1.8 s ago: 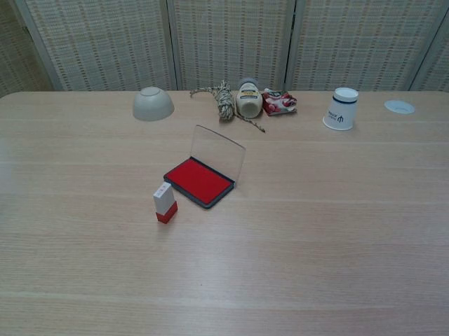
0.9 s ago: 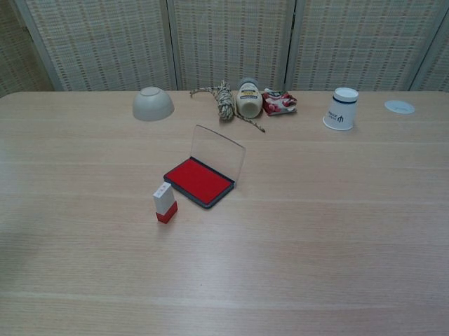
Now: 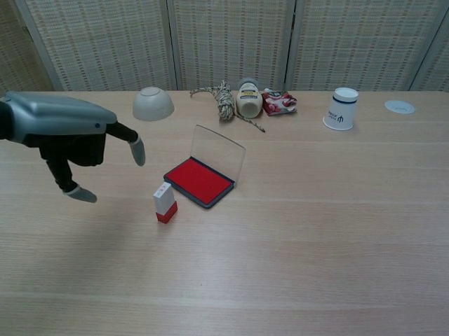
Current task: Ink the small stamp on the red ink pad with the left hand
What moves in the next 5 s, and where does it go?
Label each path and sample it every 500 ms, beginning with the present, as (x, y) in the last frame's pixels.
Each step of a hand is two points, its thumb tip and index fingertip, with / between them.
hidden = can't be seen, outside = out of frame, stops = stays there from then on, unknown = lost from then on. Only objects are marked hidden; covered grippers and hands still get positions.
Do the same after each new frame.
small white and red stamp: (165, 203) (165, 203) (165, 203) (165, 203) (165, 203) (165, 203) (165, 203) (164, 206) (160, 197) (170, 176) (192, 164)
left robot hand: (95, 200)/(141, 164) (123, 201)/(162, 170) (143, 204)/(177, 176) (157, 207)/(186, 181) (160, 209)/(185, 185) (158, 209)/(177, 189) (156, 208)/(174, 188) (156, 210)/(172, 191) (152, 200)/(167, 181) (161, 180)/(177, 161) (184, 168)/(200, 150)

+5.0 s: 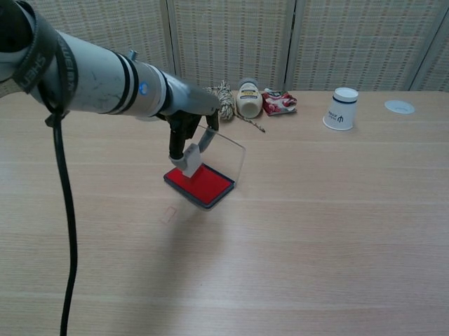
small white and red stamp: (192, 164) (198, 163) (200, 168) (201, 169) (199, 173) (201, 175) (187, 164) (159, 177) (155, 186) (153, 192) (155, 193)
left robot hand: (184, 168)/(200, 150) (192, 166)/(206, 150) (194, 170)/(208, 155) (194, 170)/(208, 155) (194, 175)/(208, 161) (196, 177)/(210, 162) (181, 168)/(197, 152) (151, 181)/(167, 163) (148, 190)/(163, 173) (147, 197)/(161, 178) (148, 197)/(163, 180)

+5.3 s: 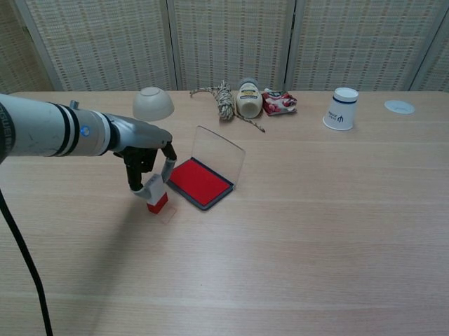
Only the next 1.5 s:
small white and red stamp: (156, 194) (165, 193) stops
left robot hand: (149, 197)/(164, 181) (164, 194)/(168, 172) (132, 151)/(152, 99) outside

